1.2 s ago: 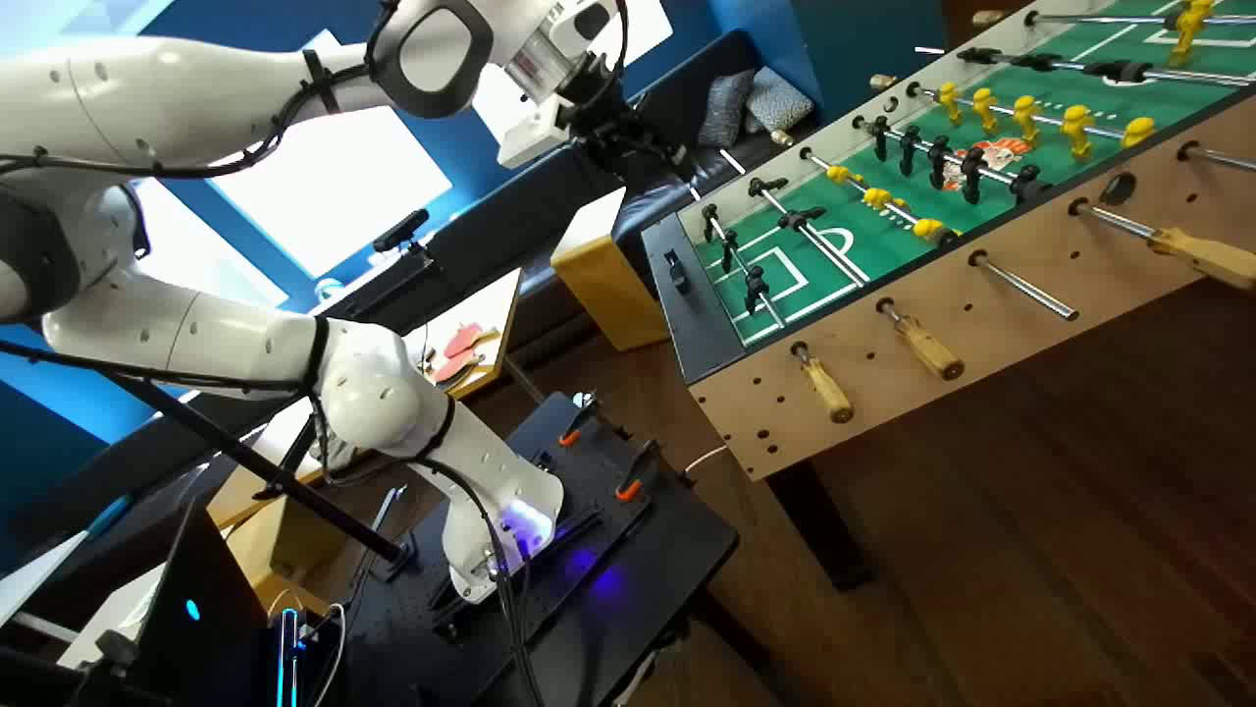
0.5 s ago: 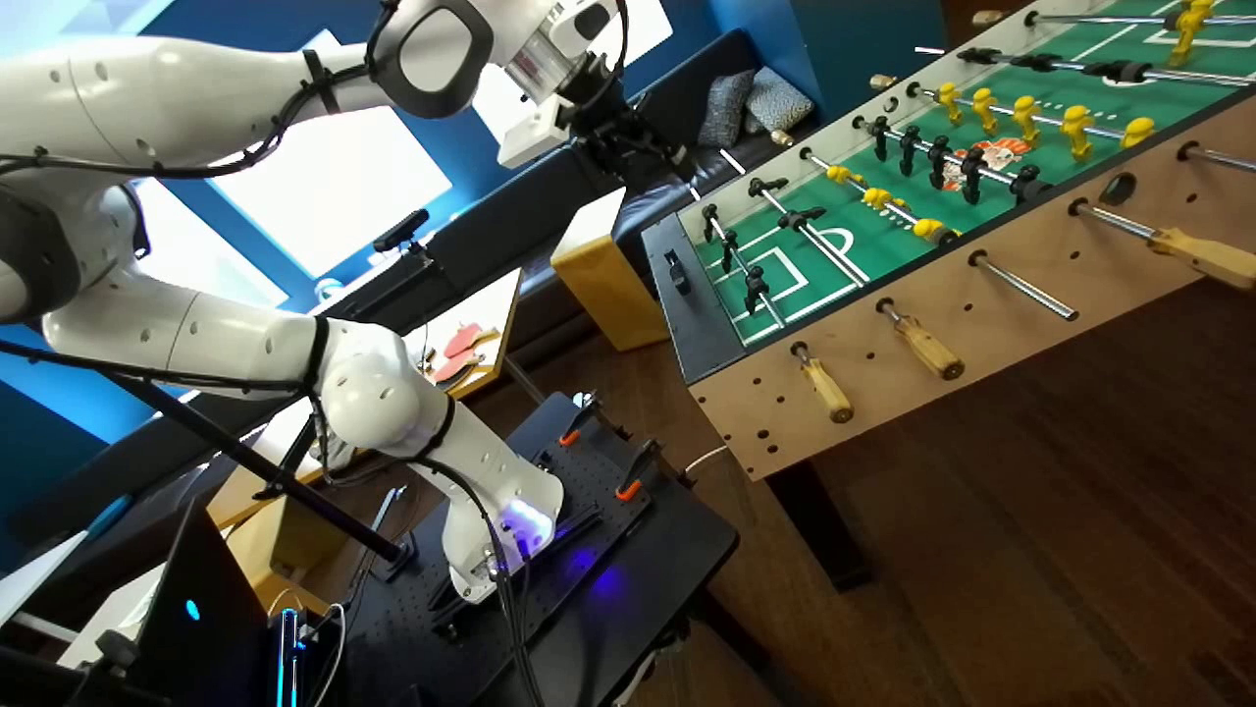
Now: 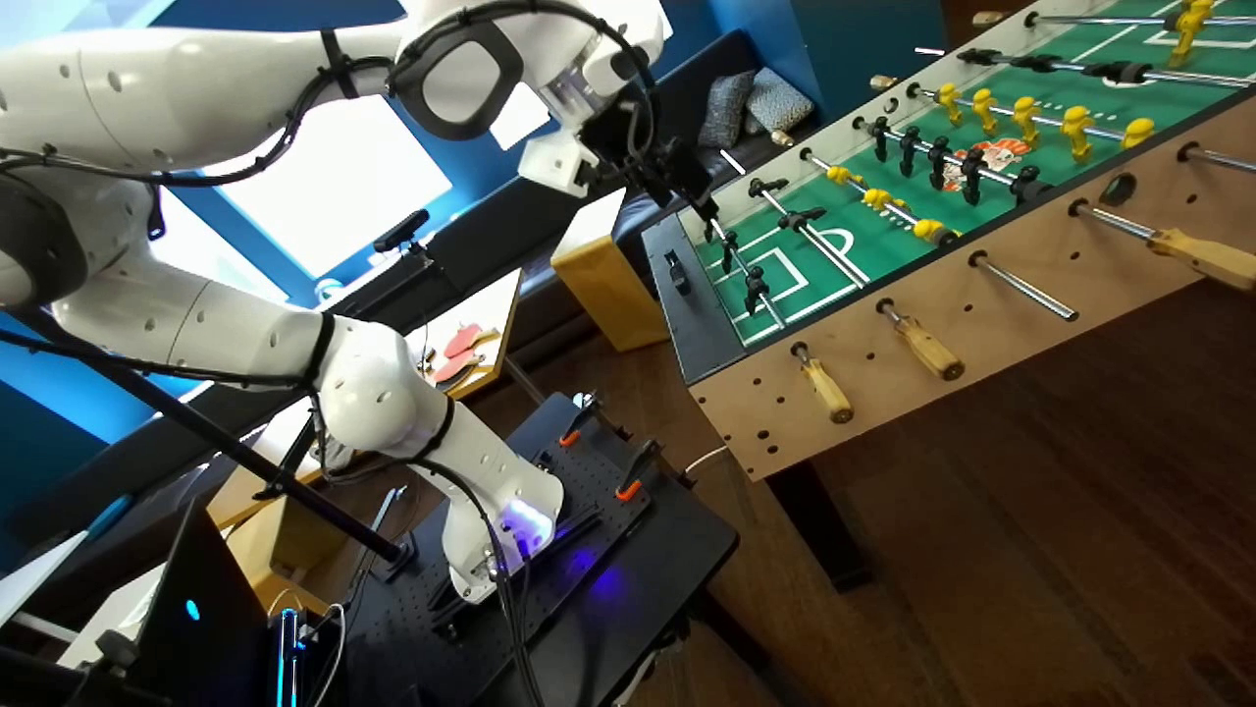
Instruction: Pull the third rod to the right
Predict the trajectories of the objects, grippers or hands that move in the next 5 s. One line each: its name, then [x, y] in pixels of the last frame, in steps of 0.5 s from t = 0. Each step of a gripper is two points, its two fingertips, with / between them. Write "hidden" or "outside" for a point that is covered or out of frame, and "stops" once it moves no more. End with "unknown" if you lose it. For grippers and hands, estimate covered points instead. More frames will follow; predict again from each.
gripper: [712, 211]/[670, 201] [752, 285]/[716, 249] [753, 284]/[719, 243] [782, 304]/[766, 239] [879, 332]/[886, 257] [903, 334]/[914, 263] [910, 345]/[925, 277] [920, 350]/[945, 289] [900, 348]/[940, 298] [897, 357]/[944, 315] [919, 368]/[955, 340]

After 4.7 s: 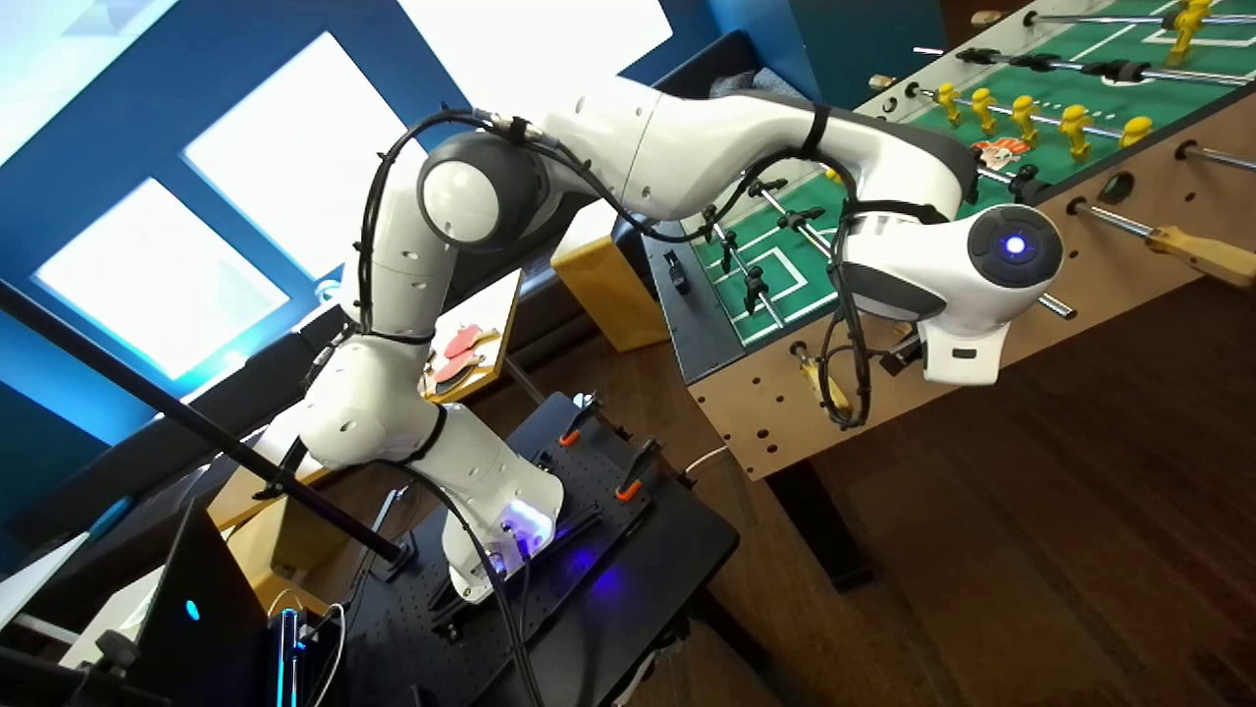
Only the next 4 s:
foosball rod with black players and wooden handle: [840, 261] [840, 261] [843, 264] [856, 276] [875, 295] [887, 307] stops
gripper: [902, 363]/[951, 323] [923, 368]/[949, 348] [928, 373]/[946, 359] [958, 402]/[979, 388] [993, 437]/[1017, 423] [1023, 467]/[1050, 452] [1039, 481]/[1068, 467] [994, 497]/[1067, 454] [929, 469]/[1003, 406]

